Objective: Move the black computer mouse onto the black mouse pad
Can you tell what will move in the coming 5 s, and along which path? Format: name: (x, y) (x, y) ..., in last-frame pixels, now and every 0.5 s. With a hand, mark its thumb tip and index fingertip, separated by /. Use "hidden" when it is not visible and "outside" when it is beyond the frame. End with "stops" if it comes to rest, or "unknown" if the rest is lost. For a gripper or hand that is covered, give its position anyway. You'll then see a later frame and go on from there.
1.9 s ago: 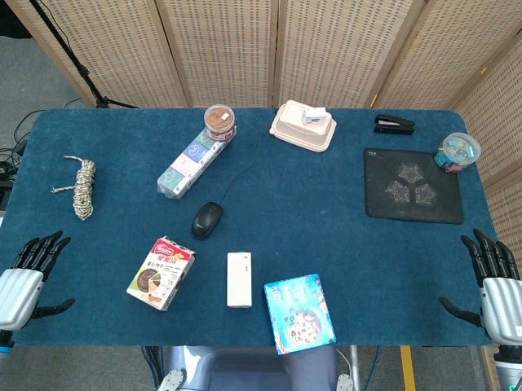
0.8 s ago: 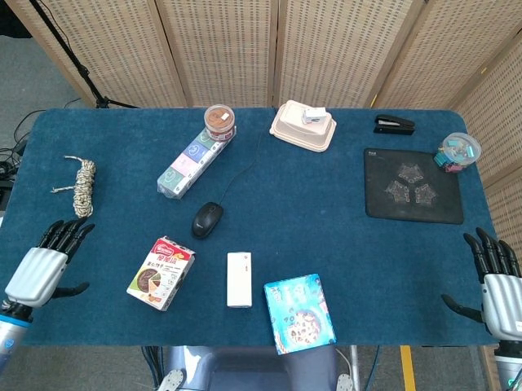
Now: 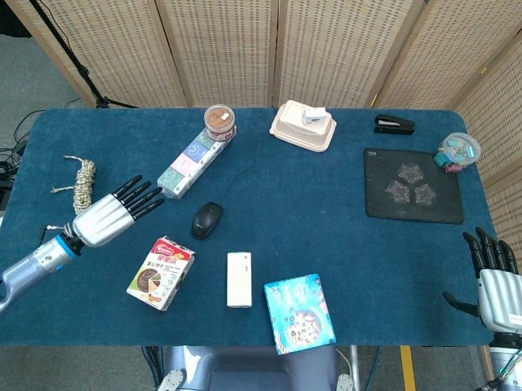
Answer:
black computer mouse: (207, 220) (207, 220) (207, 220) (207, 220) (211, 216) (238, 210) (275, 213) (291, 219) stops
left robot hand: (135, 222)/(164, 200) (204, 226)/(215, 217) (217, 230)/(234, 222) (215, 232)/(226, 229) (217, 230)/(226, 228) (243, 227)/(253, 224) (279, 229)/(289, 227) (300, 233)/(318, 228) (301, 231)/(323, 218) (249, 219)/(276, 189) (160, 224)/(173, 173)
right robot hand: (444, 292)/(463, 232) (454, 288)/(480, 230) (466, 287)/(495, 229) (466, 287)/(496, 229) (466, 287)/(496, 229) (468, 287)/(500, 229) (474, 287)/(509, 229) (478, 288)/(515, 230) (475, 288)/(510, 230) (464, 283)/(494, 225) (421, 258)/(442, 200)

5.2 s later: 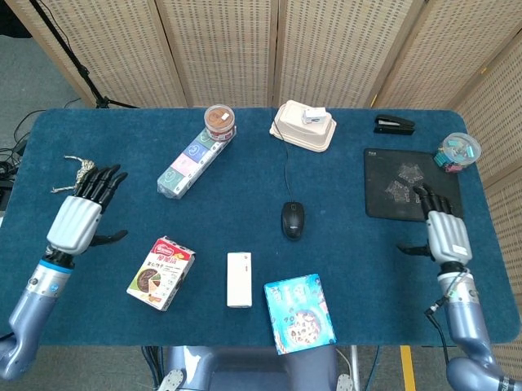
black computer mouse: (293, 220) (293, 220) (293, 220) hidden hidden (302, 213) (312, 209) (312, 206) (322, 191) (363, 176) (396, 183)
left robot hand: (127, 232)/(127, 173) (112, 237)/(104, 177) (110, 236)/(99, 173) (110, 233)/(99, 170) (110, 233)/(99, 169) (109, 232)/(99, 169) (113, 235)/(104, 173) (113, 235)/(105, 173) (114, 236)/(107, 173) (116, 237)/(109, 175) (117, 238)/(112, 176)
right robot hand: (397, 245)/(414, 187) (333, 234)/(335, 178) (287, 231)/(290, 175) (266, 231)/(268, 179) (272, 229)/(275, 178) (294, 223)/(300, 173) (312, 227)/(323, 178) (310, 222)/(319, 191) (319, 207)/(330, 178) (358, 194)/(373, 165) (389, 200)/(407, 173)

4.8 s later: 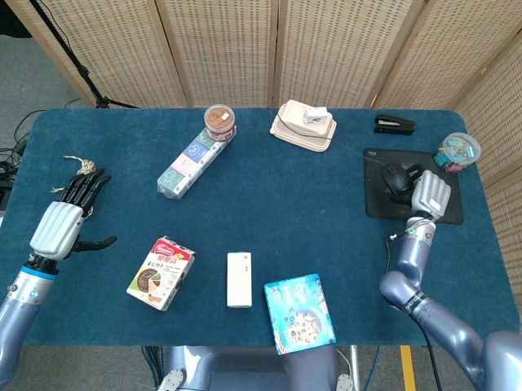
black computer mouse: (396, 179) (396, 188) (388, 196) (376, 199) (382, 198) stops
left robot hand: (117, 238)/(111, 176) (118, 239)/(113, 176) (117, 242)/(112, 179) (111, 244)/(105, 179) (113, 245)/(107, 180) (115, 245)/(110, 181) (115, 245)/(111, 181) (114, 246)/(110, 181) (113, 247)/(109, 182) (113, 247)/(109, 182) (110, 251)/(106, 187)
right robot hand: (390, 196)/(407, 169) (388, 205)/(406, 179) (379, 211)/(398, 188) (366, 212)/(387, 191) (372, 212)/(392, 192) (372, 212)/(392, 191) (371, 211)/(393, 188) (369, 211)/(394, 184) (367, 209)/(391, 184) (365, 205)/(390, 174) (369, 212)/(396, 167)

